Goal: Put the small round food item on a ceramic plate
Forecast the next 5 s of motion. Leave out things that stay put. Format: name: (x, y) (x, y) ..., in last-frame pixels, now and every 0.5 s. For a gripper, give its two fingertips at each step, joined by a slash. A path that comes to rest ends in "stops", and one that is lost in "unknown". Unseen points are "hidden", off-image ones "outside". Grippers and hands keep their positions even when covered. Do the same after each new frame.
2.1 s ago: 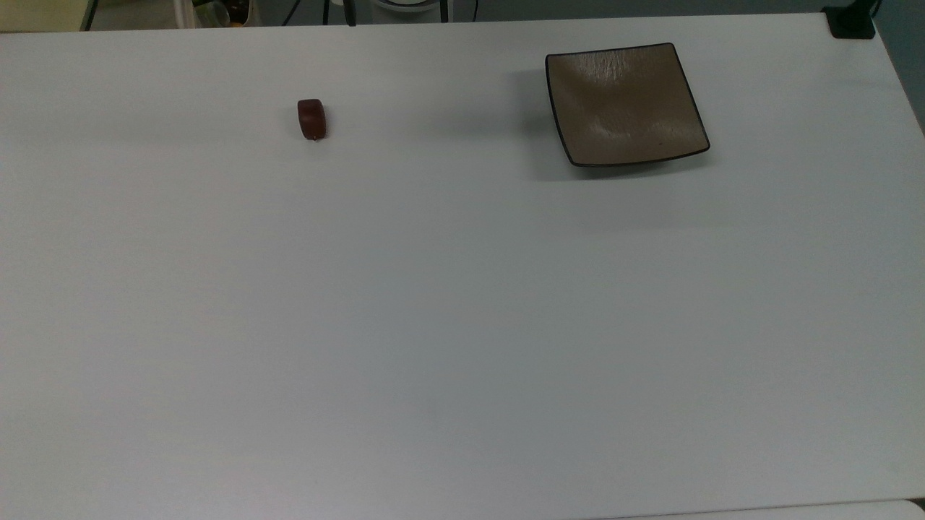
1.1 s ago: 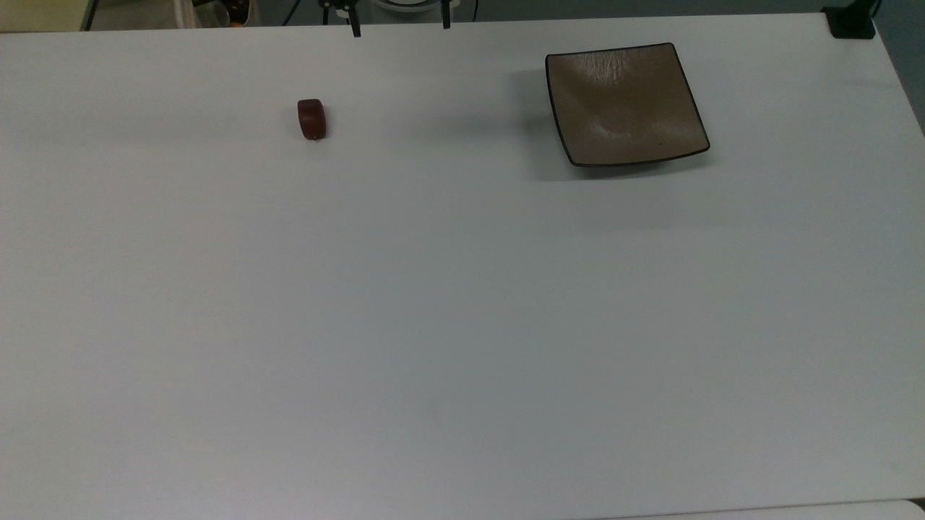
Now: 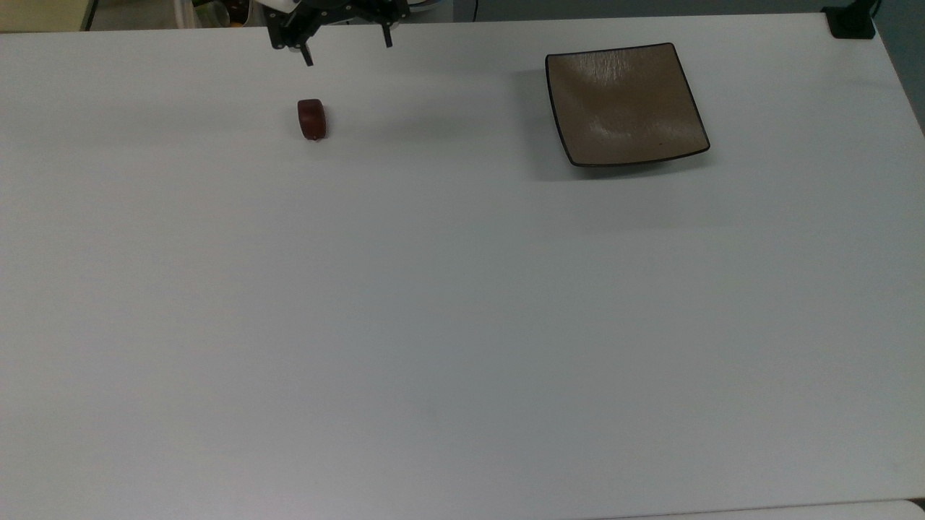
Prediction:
small reddish-brown food item: (312, 118) (312, 118) (312, 118) (312, 118) (312, 118) (312, 118) (312, 118) (312, 118) (313, 111) (340, 68) (404, 23)
black two-finger gripper: (309, 65)/(390, 46) (294, 87)/(368, 74) (295, 103)/(364, 92) (292, 117)/(358, 106) (289, 123)/(352, 113) (286, 126)/(348, 116) (289, 123)/(334, 117) (301, 121)/(322, 118) (303, 112)/(322, 109) (328, 69)/(349, 66) (391, 23)/(416, 18)

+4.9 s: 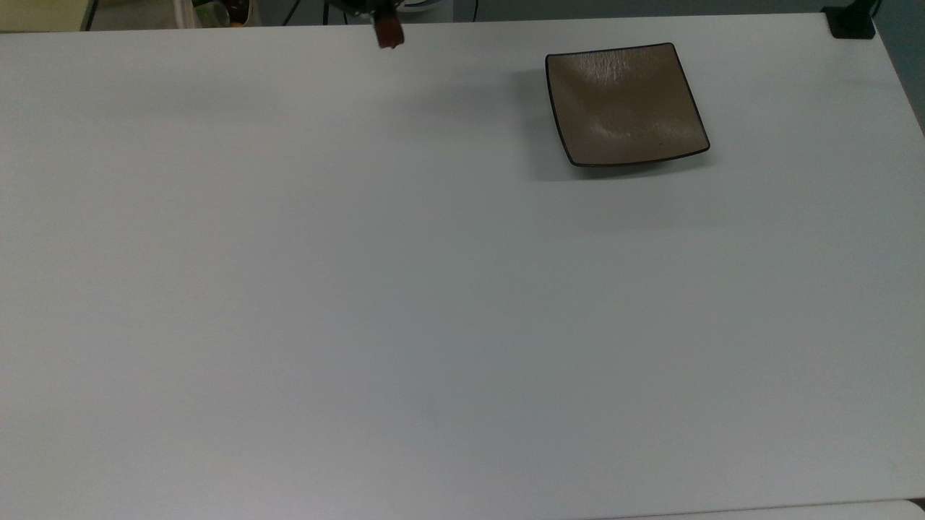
small reddish-brown food item: (387, 26) (471, 10) (544, 11) (597, 55) (623, 93) (627, 112) stops
black two-finger gripper: (374, 26)/(399, 22) (457, 12)/(484, 6) (529, 14)/(557, 5) (582, 61)/(610, 51) (610, 100)/(636, 90) (614, 116)/(640, 109) (597, 117)/(657, 107) (593, 115)/(657, 101) (537, 89)/(615, 81) (441, 31)/(525, 35) (384, 28)/(474, 23)

